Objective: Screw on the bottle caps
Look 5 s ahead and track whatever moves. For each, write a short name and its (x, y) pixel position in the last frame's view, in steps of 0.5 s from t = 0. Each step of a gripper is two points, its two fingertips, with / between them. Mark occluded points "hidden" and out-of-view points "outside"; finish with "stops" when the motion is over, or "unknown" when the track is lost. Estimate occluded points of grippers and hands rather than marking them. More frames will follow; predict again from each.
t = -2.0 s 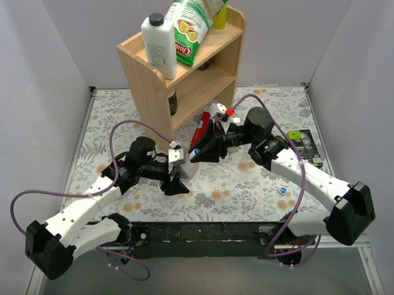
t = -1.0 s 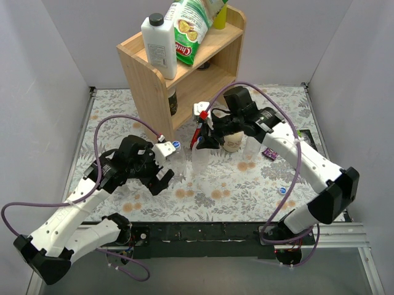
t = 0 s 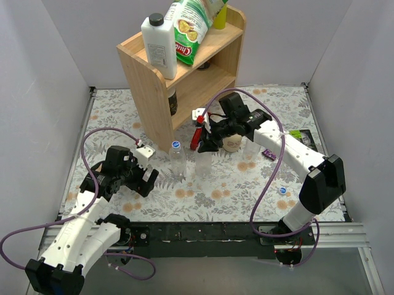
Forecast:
clear plastic bottle: (252, 144) (252, 144) (252, 144) (252, 144) (252, 144) (252, 143) (249, 123) stops
white bottle with black cap: (159, 47) (159, 47) (159, 47) (159, 47) (159, 47) (159, 47) (167, 46) stops
robot's left gripper: (135, 174)/(153, 187) (134, 169)/(153, 181) (135, 169)/(154, 181) (145, 160)/(162, 174) (149, 156)/(165, 170) (155, 139)/(169, 155) (207, 114)/(215, 137) (231, 120)/(237, 143) (242, 127)/(246, 148) (245, 130)/(248, 147) (248, 129)/(249, 143)
robot's right gripper: (198, 150)/(198, 144) (198, 153)/(198, 145) (200, 158)/(198, 144) (222, 122)/(229, 103) (254, 133)/(267, 120) (255, 126)/(257, 123) (258, 108)/(261, 100) (254, 109)/(255, 102) (254, 109)/(255, 102) (254, 105)/(256, 98) (254, 105)/(257, 98)

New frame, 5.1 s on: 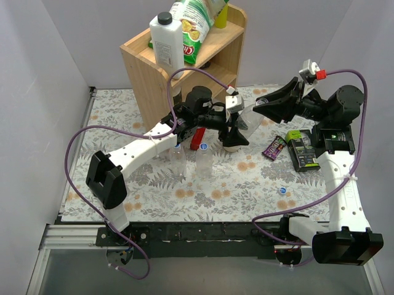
clear bottle with blue cap: (204, 161) (204, 161) (204, 161) (204, 161) (204, 161) (204, 161) (204, 161) (200, 165) (185, 177) (167, 187) (165, 189)
clear plastic bottle: (247, 120) (250, 117) (248, 113) (248, 115) (248, 118) (248, 119) (248, 119) (237, 126) (201, 149) (199, 167) (197, 180)
blue bottle cap: (283, 191) (283, 191) (283, 191) hidden hidden hidden hidden hidden (256, 126) (236, 141) (226, 163)
robot's left gripper: (248, 130)/(249, 143) (244, 128)/(246, 141) (238, 122)/(242, 135) (237, 123)/(242, 136) (238, 127)/(242, 139) (238, 127)/(242, 140) (238, 127)/(242, 139) (234, 131)/(238, 144) (205, 145)/(209, 162) (201, 163)/(204, 179) (201, 178)/(202, 193)
robot's right gripper: (254, 105)/(257, 99) (281, 120)/(293, 109) (284, 194)/(289, 178) (285, 193)/(286, 178) (281, 194)/(281, 183) (282, 194)/(281, 185) (281, 195)/(280, 188) (283, 192)/(282, 186) (253, 131)/(253, 122) (222, 145)/(220, 136) (227, 171)/(223, 163)

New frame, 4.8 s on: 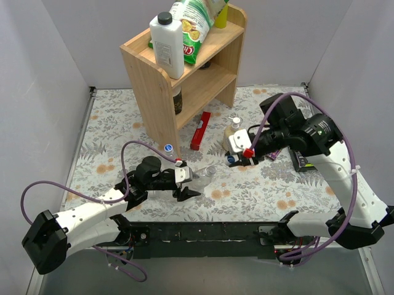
blue bottle cap: (231, 160) (220, 167) hidden hidden hidden (209, 174) hidden hidden hidden (212, 174) hidden
robot's left gripper: (199, 178)/(201, 193) (202, 178)/(203, 193) (203, 180)/(204, 194) (203, 179)/(204, 194) (200, 181)/(201, 195) (198, 179)/(201, 193) (198, 178)/(202, 191) (197, 180)/(201, 192) (197, 178)/(201, 192) (200, 183)/(201, 196) (201, 189)/(200, 203)
robot's right gripper: (228, 165)/(225, 156) (221, 173)/(216, 165) (215, 178)/(210, 171) (214, 179)/(209, 171) (211, 180)/(207, 173) (206, 173)/(205, 165) (204, 167)/(205, 160) (203, 167)/(204, 160) (201, 175)/(201, 158) (209, 181)/(204, 158) (223, 185)/(214, 169)

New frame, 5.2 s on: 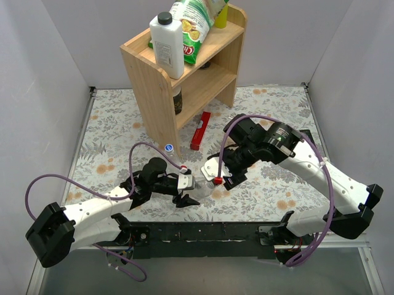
clear plastic bottle: (199, 188) (200, 188) (201, 187) (201, 187) (199, 184) (196, 179) (195, 178) (195, 179) (199, 182) (200, 185) (201, 186)
blue bottle cap: hidden hidden hidden hidden (212, 175) (207, 166) (205, 164) (205, 165) (211, 171) (214, 176) hidden
robot's left gripper: (201, 189)/(200, 203) (202, 189)/(201, 203) (202, 189)/(202, 202) (202, 189)/(202, 202) (199, 186)/(201, 199) (193, 183)/(198, 194) (192, 183)/(197, 195) (194, 182)/(198, 194) (199, 183)/(201, 196) (200, 190)/(200, 203) (201, 190)/(200, 203)
robot's right gripper: (223, 184)/(214, 170) (221, 183)/(214, 173) (221, 185)/(214, 175) (218, 184)/(213, 177) (213, 180)/(211, 172) (206, 169)/(207, 163) (205, 167)/(206, 162) (206, 168)/(206, 163) (210, 162)/(206, 142) (221, 185)/(210, 166) (218, 184)/(209, 172)

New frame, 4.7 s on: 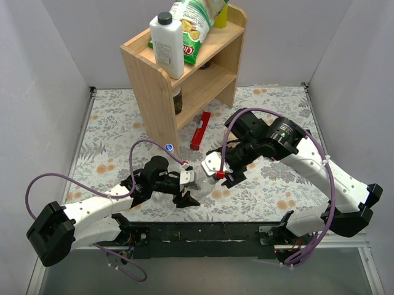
clear plastic bottle: (201, 186) (201, 186) (200, 186) (199, 184) (198, 180) (196, 176) (197, 173) (201, 175) (201, 183) stops
blue bottle cap: (215, 177) hidden hidden hidden (212, 170) hidden hidden (215, 164) (216, 176) hidden hidden
robot's left gripper: (201, 190)/(200, 203) (201, 190)/(201, 203) (200, 189)/(200, 203) (200, 187)/(200, 201) (200, 180)/(201, 194) (193, 175)/(197, 188) (194, 175)/(198, 187) (197, 179)/(201, 191) (199, 187)/(199, 200) stops
robot's right gripper: (221, 185)/(211, 169) (217, 185)/(209, 174) (214, 182)/(210, 175) (214, 181)/(209, 174) (212, 179)/(209, 171) (207, 166)/(208, 161) (206, 163)/(208, 158) (197, 156)/(202, 140) (224, 177)/(216, 156) (225, 187)/(213, 172) (221, 186)/(212, 175)

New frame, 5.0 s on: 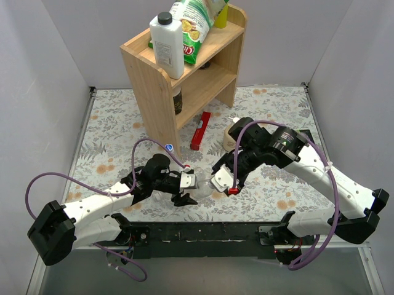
clear plastic bottle: (201, 186) (201, 184) (202, 184) (204, 185) (205, 187) (206, 185) (205, 177) (210, 178) (210, 180) (209, 180) (212, 173)
blue bottle cap: hidden (215, 176) (217, 177) (219, 178) (222, 179) hidden (219, 165) (227, 168) (226, 172) (225, 173) (228, 162)
robot's left gripper: (199, 189)/(198, 203) (199, 189)/(198, 202) (194, 181)/(198, 193) (199, 187)/(200, 200) (201, 191)/(199, 204) (202, 190)/(200, 203) (198, 185)/(200, 196) (204, 183)/(204, 196) (204, 185)/(203, 198) (204, 184)/(203, 197) (203, 179)/(205, 191)
robot's right gripper: (221, 186)/(212, 175) (217, 183)/(213, 178) (210, 164)/(211, 160) (223, 159)/(222, 141) (229, 184)/(219, 167) (222, 184)/(217, 178) (218, 166)/(219, 162) (231, 165)/(226, 142) (232, 179)/(223, 161) (224, 175)/(222, 171) (222, 149)/(225, 144)

